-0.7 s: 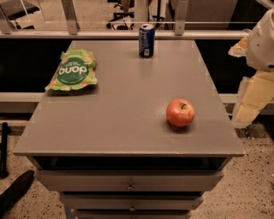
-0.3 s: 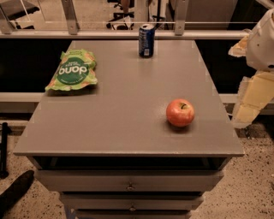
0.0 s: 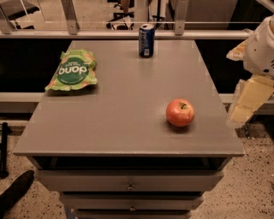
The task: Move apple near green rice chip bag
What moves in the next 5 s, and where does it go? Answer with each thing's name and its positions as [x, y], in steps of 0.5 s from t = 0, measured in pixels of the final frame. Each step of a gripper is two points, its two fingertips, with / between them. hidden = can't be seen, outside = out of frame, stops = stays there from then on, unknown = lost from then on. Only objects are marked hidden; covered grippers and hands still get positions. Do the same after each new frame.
red apple: [180, 113] [180, 113] [180, 113] [180, 113] [180, 113] [178, 108] [177, 102] [178, 93] [180, 81] [169, 74] [148, 65]
robot gripper: [232, 125]/[228, 56] [216, 123]/[219, 65] [202, 127]/[208, 74] [189, 132]/[197, 83] [176, 133]/[185, 92] [171, 127]/[180, 96] [170, 120]/[178, 93] [171, 111]/[179, 84] [175, 100]/[182, 71] [164, 92]/[171, 65] [143, 82]/[150, 56]

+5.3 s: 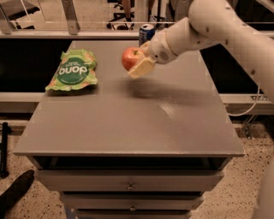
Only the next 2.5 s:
red apple: [134, 59] [124, 61] [114, 64] [108, 66] [108, 68] [110, 70]
robot gripper: [130, 75]/[136, 51] [121, 77]/[127, 54] [112, 78]/[117, 57] [106, 80]/[111, 59] [107, 83]/[111, 60] [110, 87]/[113, 55]

